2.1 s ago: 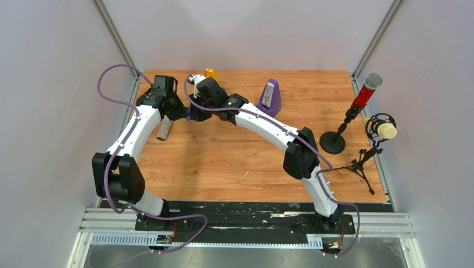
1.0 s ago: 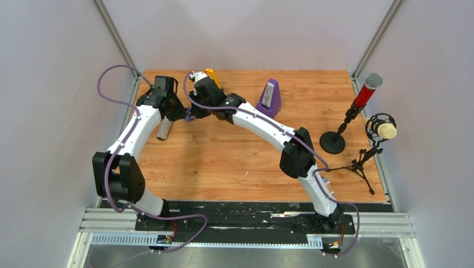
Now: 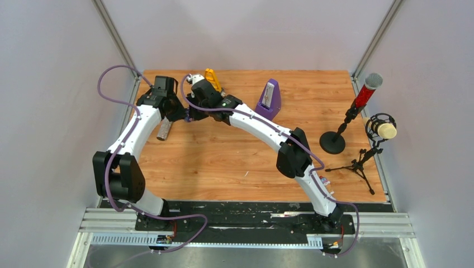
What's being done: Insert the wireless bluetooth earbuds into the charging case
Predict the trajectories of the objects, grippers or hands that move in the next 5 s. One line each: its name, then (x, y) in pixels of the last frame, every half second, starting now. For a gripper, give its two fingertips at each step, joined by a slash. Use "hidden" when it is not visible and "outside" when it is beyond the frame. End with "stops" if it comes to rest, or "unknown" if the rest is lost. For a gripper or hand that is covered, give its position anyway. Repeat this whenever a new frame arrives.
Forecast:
purple earbud charging case: (189, 116) (189, 117) (189, 120) (201, 124) (214, 129) (223, 132) stops
robot's left gripper: (184, 116)/(184, 116) (183, 117)/(184, 117) (183, 120)/(184, 119) (190, 128)/(190, 128) (213, 126)/(214, 126) (219, 129)/(219, 129) stops
robot's right gripper: (192, 114)/(193, 114) (192, 113)/(193, 113) (193, 116)/(194, 116) (211, 121)/(212, 121) (226, 120)/(227, 120) (229, 124)/(230, 124) (230, 127)/(230, 127) stops

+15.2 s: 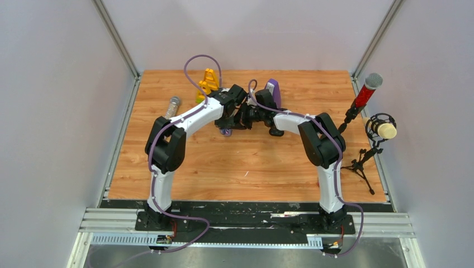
purple earbud charging case: (227, 131) (226, 131) (225, 131) (224, 130) (223, 128) (225, 126) (232, 129) (236, 134) (238, 137) stops
robot's left gripper: (222, 127)/(223, 127) (222, 128)/(222, 128) (221, 127)/(222, 127) (220, 126)/(221, 126) (219, 124)/(220, 124) (219, 118)/(220, 118) (226, 120)/(226, 121) (237, 129)/(237, 130) stops
robot's right gripper: (226, 126)/(226, 127) (226, 126)/(226, 127) (225, 129)/(225, 129) (224, 131)/(224, 131) (226, 123)/(227, 123) (245, 123)/(248, 124) (254, 137)/(257, 125) (254, 147)/(253, 130) (246, 146)/(245, 133) (242, 148)/(240, 137) (241, 146)/(240, 139)

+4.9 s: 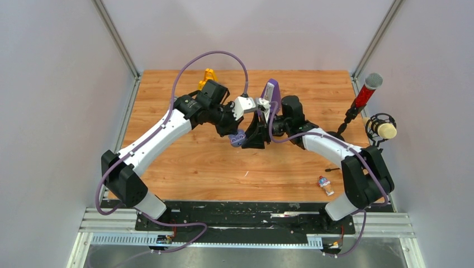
purple earbud charging case: (237, 138) (236, 138) (236, 138) (236, 139) (235, 141) (234, 141) (231, 134) (224, 127) (221, 130) (219, 136) (220, 136)
robot's left gripper: (237, 132)/(238, 133) (237, 132)/(237, 133) (234, 126)/(237, 135) (220, 109)/(227, 118) (230, 120)/(236, 129) (234, 126)/(238, 135) (207, 104)/(217, 113) (169, 100)/(188, 110) (160, 105)/(180, 113) stops
robot's right gripper: (241, 146)/(240, 139) (240, 143)/(239, 139) (240, 143)/(239, 139) (241, 146)/(239, 142) (241, 148)/(239, 144) (238, 144)/(237, 140) (234, 137)/(235, 135) (225, 126)/(228, 126) (218, 136)/(222, 136) (217, 136)/(223, 137) (217, 137)/(226, 138)

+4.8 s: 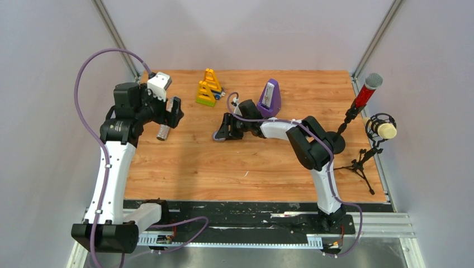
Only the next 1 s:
robot's right gripper: (217, 137)/(224, 138) (223, 139)/(233, 139) (235, 137)/(246, 128)

